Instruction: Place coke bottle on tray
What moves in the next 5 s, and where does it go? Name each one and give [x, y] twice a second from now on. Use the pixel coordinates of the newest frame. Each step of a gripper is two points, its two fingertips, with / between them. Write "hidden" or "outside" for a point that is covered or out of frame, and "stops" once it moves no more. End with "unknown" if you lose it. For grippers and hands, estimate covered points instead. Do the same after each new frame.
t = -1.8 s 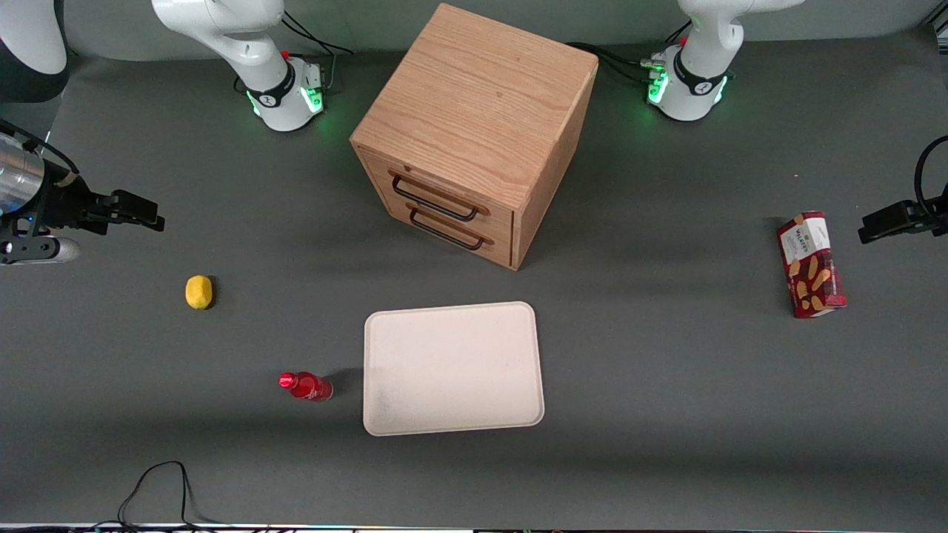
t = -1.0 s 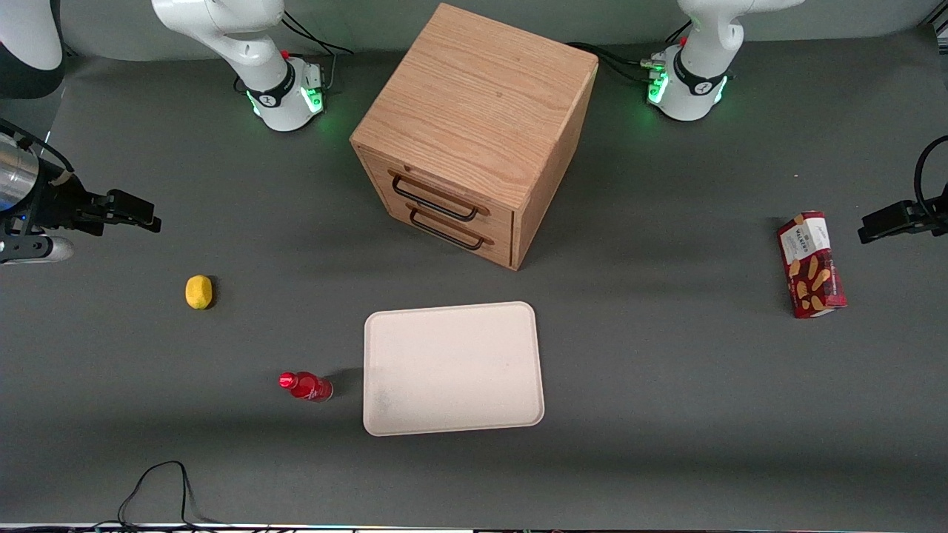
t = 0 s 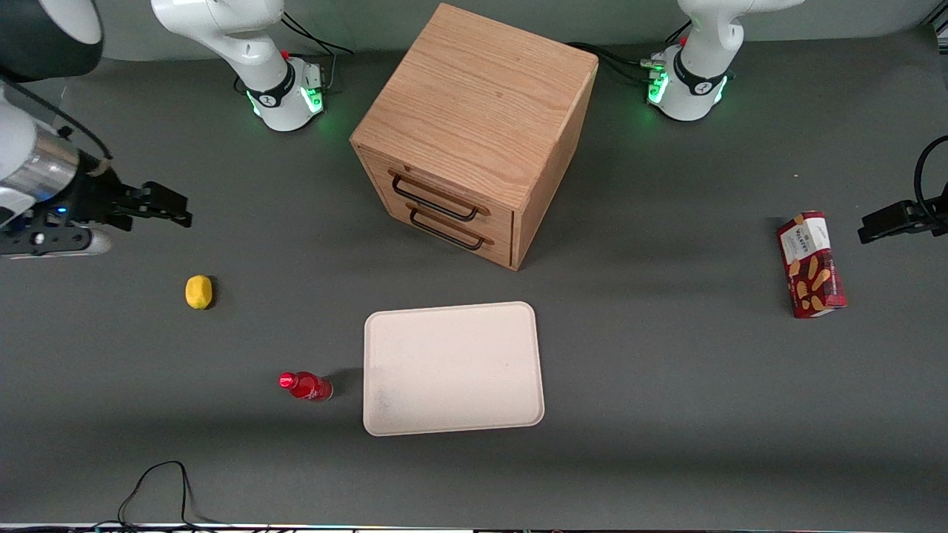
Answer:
gripper: [134, 225]/[188, 222] [186, 227]/[241, 227] [198, 280]/[252, 282] [224, 312]/[274, 310] [247, 350]/[294, 344] [257, 369]/[303, 363] [263, 376]/[307, 371] [267, 381]/[309, 376] [276, 381]/[306, 378] [285, 380]/[300, 379] [285, 378]/[300, 377]

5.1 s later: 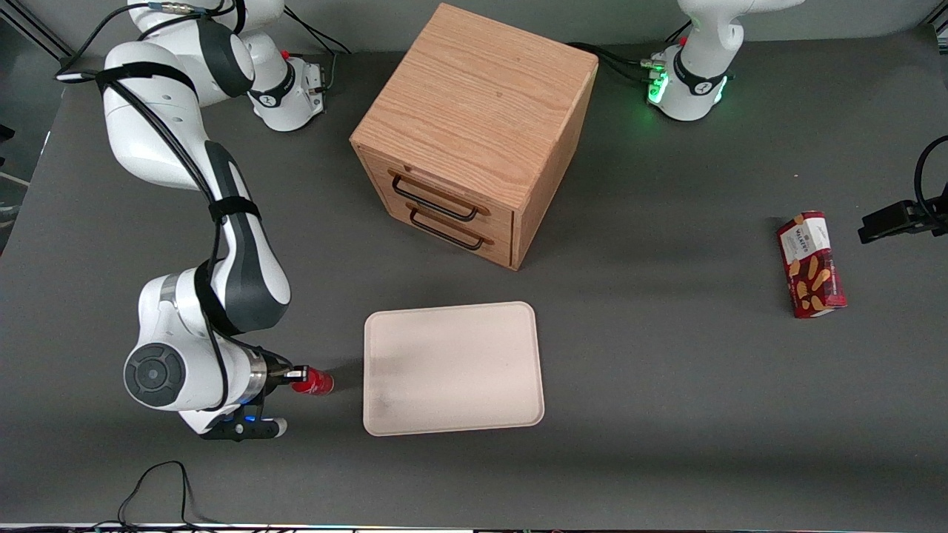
red coke bottle: [310, 381] [280, 335] [266, 308] [281, 321] [330, 364] [366, 389] [377, 393] stops
gripper: [285, 374]/[300, 374] [255, 328]/[272, 328] [217, 284]/[235, 284] [229, 301]/[247, 301] [302, 349]/[318, 350] [346, 372]/[361, 374] [357, 377]/[372, 380] [360, 380]/[375, 382] [348, 378]/[384, 385] [330, 378]/[375, 387] [277, 354]/[323, 364]

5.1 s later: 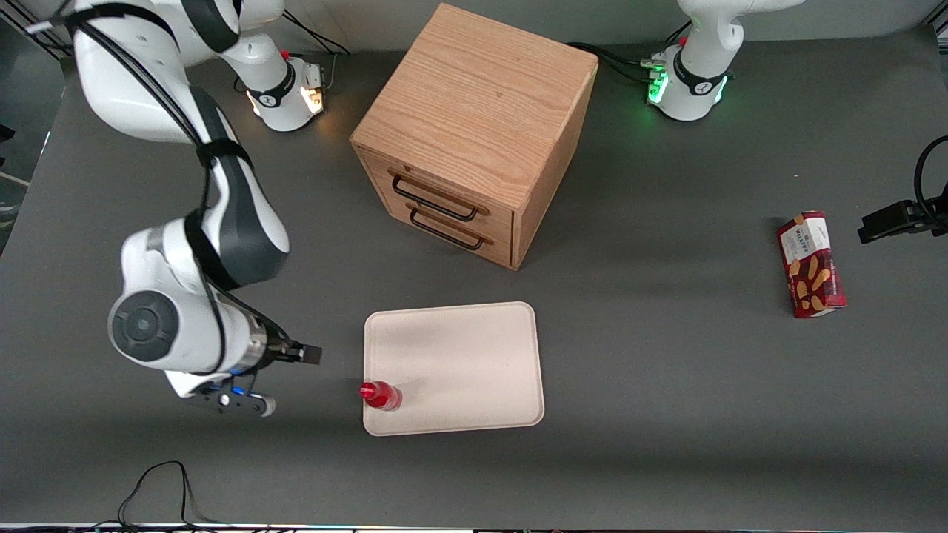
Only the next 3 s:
gripper: [265, 347]/[312, 355] [208, 292]/[258, 295] [178, 251]/[229, 251] [156, 201]/[207, 200] [145, 200]/[196, 200] [127, 192]/[178, 189] [126, 195]/[176, 191]

